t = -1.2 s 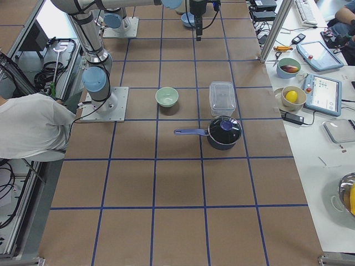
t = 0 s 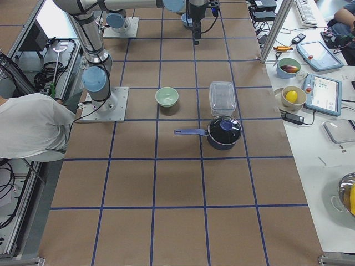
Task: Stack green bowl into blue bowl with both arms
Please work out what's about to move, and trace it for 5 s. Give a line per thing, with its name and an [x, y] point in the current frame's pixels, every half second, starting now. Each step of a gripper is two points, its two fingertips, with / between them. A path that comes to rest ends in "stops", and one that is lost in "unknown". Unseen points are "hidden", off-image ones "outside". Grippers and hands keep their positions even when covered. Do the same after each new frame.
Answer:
green bowl: [167, 97] [167, 97] [167, 97] [167, 97] [167, 97] [166, 98] [165, 99] [177, 83] [190, 65] [196, 49] [197, 48]
blue bowl: [190, 21] hidden hidden hidden [194, 41] [194, 47] [194, 54] hidden hidden [194, 55] [194, 55]
left gripper: [196, 45]/[196, 42] [192, 61]/[193, 57] [185, 77]/[187, 73] [179, 93]/[181, 90] [173, 106]/[176, 103] [170, 108]/[172, 105] [167, 110]/[168, 107] [177, 93]/[178, 91] [187, 74]/[188, 72] [193, 57]/[194, 55] [193, 54]/[194, 52]
right gripper: outside outside outside outside [196, 46]/[196, 43] [199, 48]/[199, 45] [203, 49]/[202, 46] outside outside outside outside

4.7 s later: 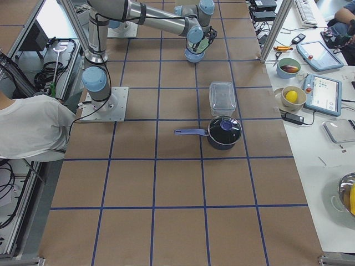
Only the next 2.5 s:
green bowl: [198, 44] [196, 49] [195, 53] stops
left gripper: [194, 52]/[195, 49] [193, 55]/[194, 52] [193, 55]/[195, 53] [199, 48]/[200, 45] [199, 46]/[200, 44] [199, 45]/[199, 42]

